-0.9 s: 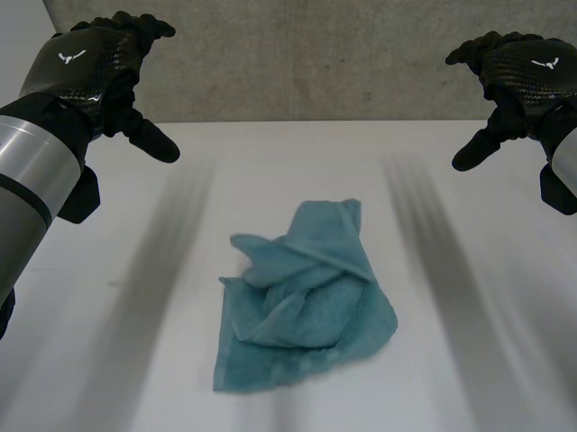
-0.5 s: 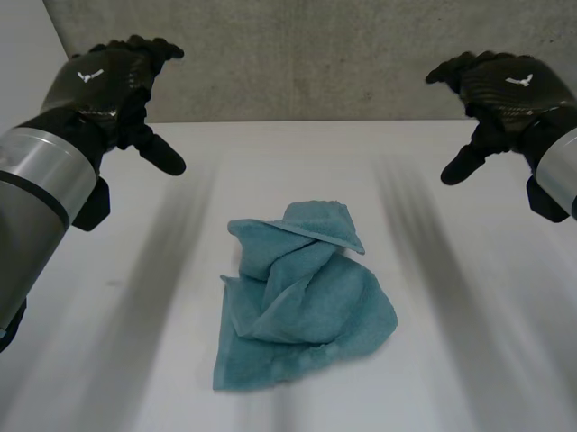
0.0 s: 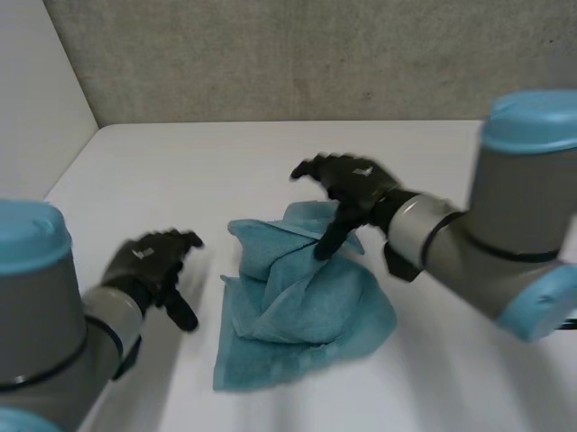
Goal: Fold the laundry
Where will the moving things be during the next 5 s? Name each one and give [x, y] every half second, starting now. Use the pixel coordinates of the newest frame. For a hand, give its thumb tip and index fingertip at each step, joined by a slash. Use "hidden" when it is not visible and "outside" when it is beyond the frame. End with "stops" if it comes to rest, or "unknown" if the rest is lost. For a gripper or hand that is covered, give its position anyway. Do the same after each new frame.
teal towel: [300, 301] [309, 293] [318, 286] [323, 220] [326, 179] [326, 213] [305, 260] [264, 213] [275, 219] [292, 220] [317, 212]
left robot hand: [192, 326]/[200, 244] [228, 306]/[236, 250] [265, 286]/[271, 256] [225, 221]/[230, 200] [163, 141]/[167, 122] [139, 98]/[142, 76] [188, 146]/[193, 130] [188, 52]/[193, 31] [179, 107]/[183, 88] [175, 143]/[180, 126] [180, 151]/[185, 136]
right robot hand: [319, 255]/[293, 176] [335, 225]/[316, 170] [350, 195]/[338, 165] [401, 175]/[394, 153] [470, 160]/[463, 137] [518, 148]/[506, 114] [464, 211]/[448, 150] [400, 229]/[382, 163] [404, 214]/[393, 178] [407, 211]/[400, 193] [409, 229]/[401, 210]

